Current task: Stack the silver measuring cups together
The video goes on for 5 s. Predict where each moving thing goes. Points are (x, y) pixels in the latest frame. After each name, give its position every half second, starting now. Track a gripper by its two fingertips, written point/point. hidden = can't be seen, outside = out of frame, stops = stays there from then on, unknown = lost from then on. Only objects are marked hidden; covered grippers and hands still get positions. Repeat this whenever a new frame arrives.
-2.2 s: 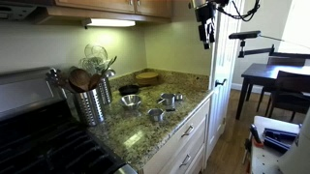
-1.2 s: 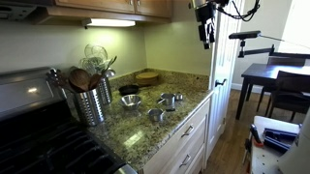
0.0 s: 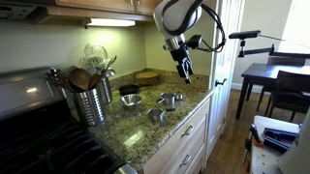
medium silver measuring cup: (157, 114) (157, 114) (157, 114) (157, 114) (157, 114) (155, 111) (155, 108) (158, 107) (161, 106) (164, 103) (167, 101)
gripper: (191, 74)/(189, 82) (184, 87)/(182, 95) (172, 95)/(170, 105) (170, 102)/(167, 112) (171, 105)/(169, 113) (171, 108)/(170, 111) (172, 108)/(171, 111) (173, 103)/(172, 105) (177, 101)/(177, 104) (178, 100)/(179, 102) (180, 94)/(180, 95)

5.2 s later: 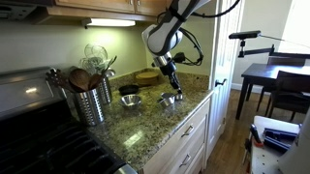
medium silver measuring cup: (168, 101) (177, 105) (180, 109) stops
gripper: (180, 91)/(180, 93) (180, 86)/(180, 88) (181, 84)/(181, 87) (184, 81)/(183, 87) (187, 80)/(184, 87) (191, 81)/(183, 89) (190, 86)/(178, 94) (188, 90)/(174, 97) (188, 93)/(175, 98) (192, 96)/(178, 101) (191, 99)/(182, 102)

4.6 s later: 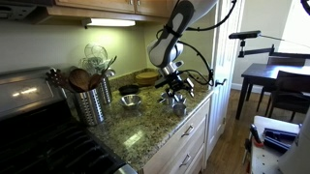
medium silver measuring cup: (180, 109) (180, 109) (180, 109) (180, 109) (180, 109) (180, 110) (180, 109) (180, 107) (181, 105) (180, 100) (178, 95)
large silver measuring cup: (168, 99) (168, 99) (167, 99) (166, 99) (166, 98) (162, 99) (160, 99) stops
gripper: (192, 96)/(179, 101) (191, 99)/(182, 102) (193, 97)/(180, 102) (190, 100)/(177, 104) (190, 100)/(177, 104) (190, 104)/(181, 107) (189, 108)/(187, 109) (189, 109)/(188, 109) (189, 104)/(188, 104) (187, 99)/(186, 99) (182, 91)/(181, 91)

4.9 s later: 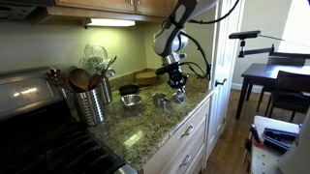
medium silver measuring cup: (179, 96) (172, 90) (166, 89) (162, 89) (159, 90) (159, 92) (160, 97) stops
gripper: (183, 92)/(182, 92) (177, 86)/(175, 86) (171, 87)/(170, 87) (167, 87)/(165, 87) (163, 86)/(161, 87) (163, 89)/(161, 89) (165, 89)/(161, 91) (168, 86)/(158, 90) (172, 81)/(160, 86) (178, 81)/(167, 86) (186, 79)/(174, 86)

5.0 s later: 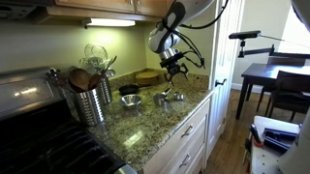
gripper: (186, 79)/(174, 86) (188, 83)/(176, 89) (187, 86)/(174, 91) (185, 87)/(172, 92) (185, 91)/(173, 96) (185, 92)/(173, 97) (185, 92)/(173, 97) (184, 95)/(176, 98) (182, 97)/(179, 98) (186, 94)/(178, 97) (189, 91)/(176, 96)

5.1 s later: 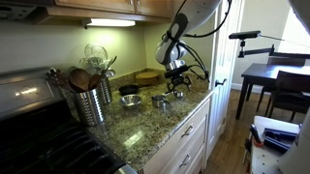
small silver measuring cup: (178, 94) (178, 94) (178, 94) (178, 94) (177, 93) (176, 91) (174, 87) (171, 86) (165, 89) (162, 92) (161, 95)
gripper: (189, 91)/(176, 96) (187, 90)/(174, 94) (185, 89)/(172, 93) (186, 92)/(174, 96) (185, 93)/(176, 96) (184, 92)/(176, 95) (179, 87)/(170, 90) (176, 86)/(167, 89) (171, 89)/(161, 92) (168, 92)/(158, 95) (167, 94)/(158, 98)

